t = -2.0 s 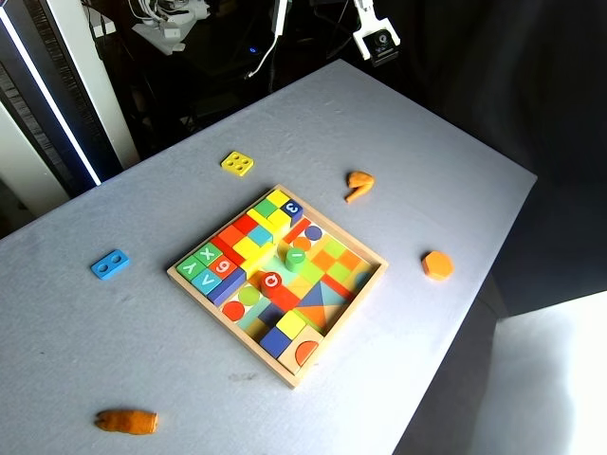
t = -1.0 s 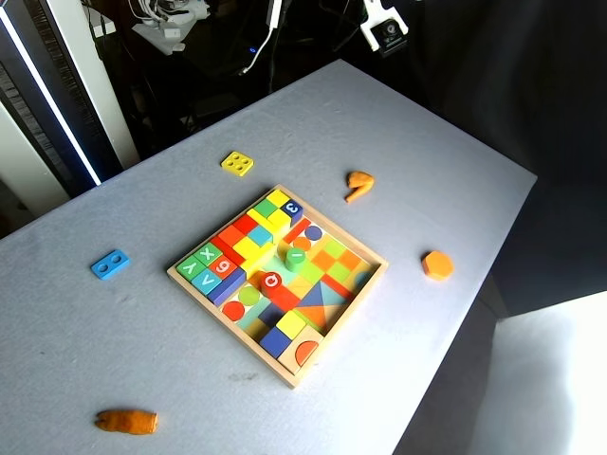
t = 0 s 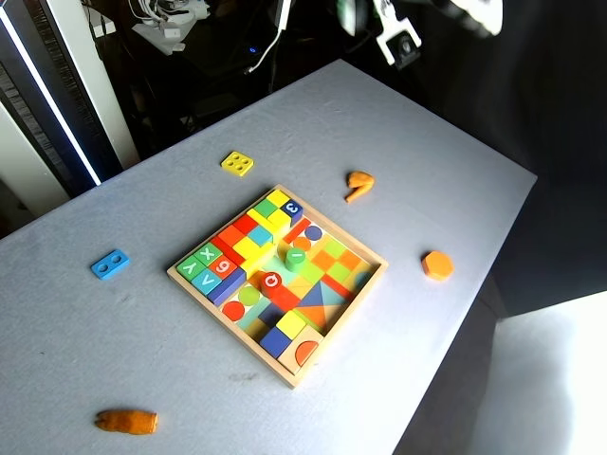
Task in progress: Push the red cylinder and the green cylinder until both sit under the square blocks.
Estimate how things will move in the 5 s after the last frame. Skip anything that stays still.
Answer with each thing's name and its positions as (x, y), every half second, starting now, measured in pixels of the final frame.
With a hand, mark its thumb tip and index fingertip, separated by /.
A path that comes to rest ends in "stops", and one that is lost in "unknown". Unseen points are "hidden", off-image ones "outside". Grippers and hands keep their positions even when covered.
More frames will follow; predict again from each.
left robot hand: outside outside outside (145, 284)/(224, 319) (174, 242)/(250, 271) (194, 232)/(266, 256) (210, 228)/(280, 251) (215, 228)/(280, 250) (221, 228)/(280, 249) (228, 237)/(285, 259) (226, 245)/(282, 267)
right robot hand: (350, 33)/(480, 33) (361, 74)/(485, 88) (371, 114)/(489, 142) (382, 155)/(494, 196) (395, 166)/(504, 208) (393, 179)/(500, 224) (393, 182)/(503, 228) (392, 186)/(502, 233) (391, 191)/(502, 238) stops

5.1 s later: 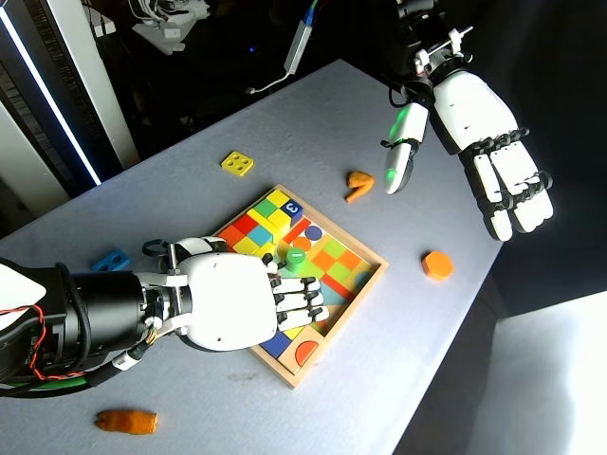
red cylinder: hidden (271, 284) (271, 284) (271, 284) (267, 286) (255, 294) (249, 299) (241, 302) (235, 309) stops
left robot hand: (226, 246)/(282, 268) (224, 254)/(280, 276) (223, 257)/(279, 278) (222, 258)/(278, 279) (216, 261)/(271, 283) (207, 269)/(262, 291) (200, 274)/(256, 295) (193, 276)/(249, 299) (183, 280)/(237, 306) (179, 281)/(235, 306) (176, 278)/(232, 303)

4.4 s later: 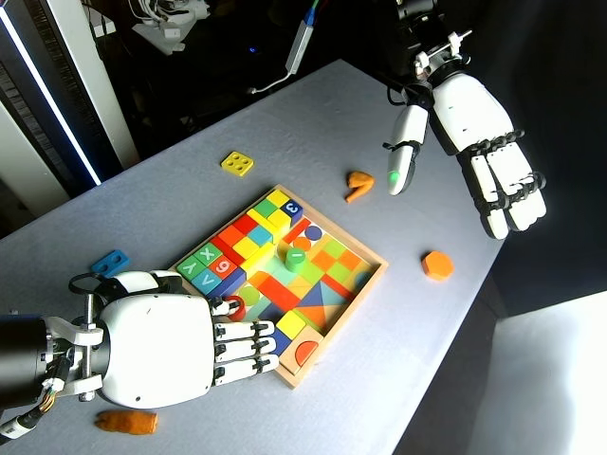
left robot hand: (180, 282)/(236, 306) (176, 278)/(232, 304) (173, 275)/(229, 301) (191, 261)/(249, 287) (198, 246)/(259, 270) (222, 223)/(280, 238) (237, 223)/(293, 241) (245, 225)/(299, 243) (251, 228)/(303, 246) (253, 231)/(304, 248) (253, 233)/(304, 248)
right robot hand: (394, 193)/(500, 237) (394, 192)/(501, 236) (395, 191)/(503, 234) (395, 191)/(502, 234) (394, 194)/(500, 237) (393, 203)/(496, 247) (394, 209)/(496, 252) stops

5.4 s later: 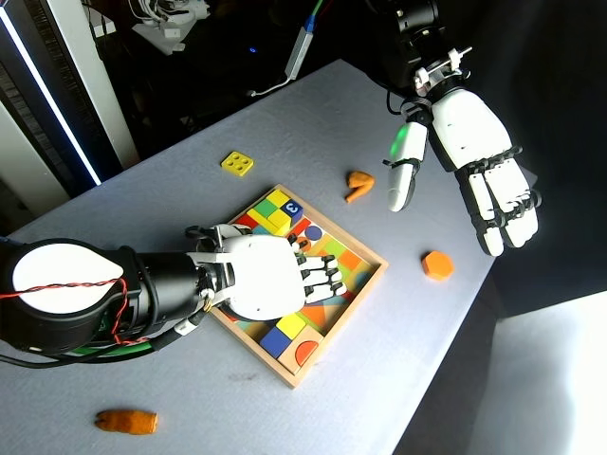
green cylinder: hidden (285, 262) (277, 270) (267, 277) (259, 282) (252, 287) (248, 289) (246, 289) (245, 288) hidden hidden
left robot hand: (250, 232)/(302, 248) (243, 238)/(292, 255) (233, 246)/(284, 263) (223, 253)/(274, 270) (214, 258)/(265, 276) (206, 260)/(257, 280) (200, 261)/(251, 282) (197, 259)/(248, 281) (193, 258)/(246, 280) (197, 251)/(252, 273) (201, 244)/(258, 265)

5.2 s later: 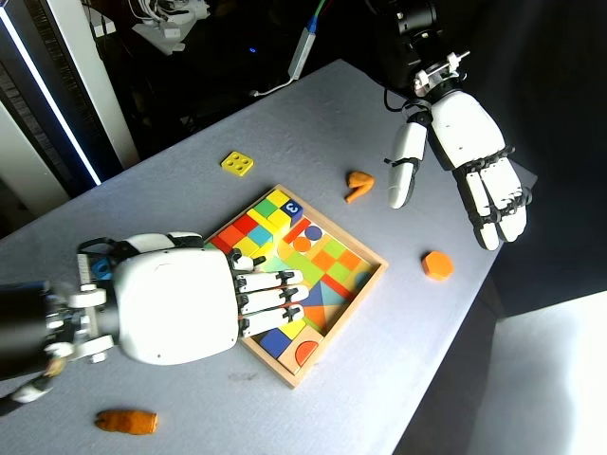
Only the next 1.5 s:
left robot hand: (202, 242)/(261, 263) (184, 255)/(272, 296) (131, 272)/(231, 325) outside
right robot hand: (395, 207)/(491, 248) (389, 164)/(500, 197) (368, 91)/(499, 103) (351, 35)/(507, 15)

